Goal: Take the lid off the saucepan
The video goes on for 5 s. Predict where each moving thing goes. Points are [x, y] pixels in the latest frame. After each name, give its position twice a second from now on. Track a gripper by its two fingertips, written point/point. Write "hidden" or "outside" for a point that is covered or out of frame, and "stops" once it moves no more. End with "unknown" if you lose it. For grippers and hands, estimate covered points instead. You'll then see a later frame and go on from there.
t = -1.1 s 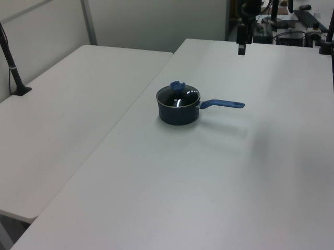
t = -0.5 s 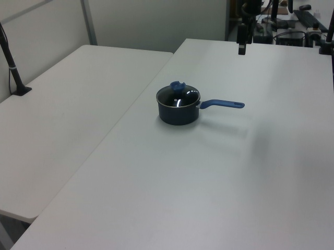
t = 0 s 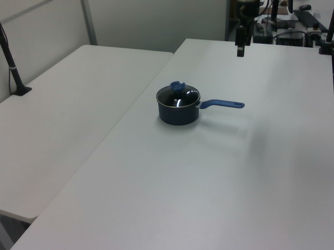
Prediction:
glass lid with blue knob: [178, 95] [178, 95] [178, 95] [178, 95] [178, 95] [178, 95] [178, 91] [196, 83] [224, 87] [237, 100] [236, 107]
gripper: [247, 46]/[241, 56] [228, 59]/[218, 68] [198, 74]/[183, 81] [189, 80]/[176, 89] [184, 82]/[172, 92] [181, 84]/[173, 92] [181, 83]/[174, 90] [195, 73]/[188, 80] [232, 68]/[225, 75] [239, 89]/[234, 97] [240, 91]/[232, 103]

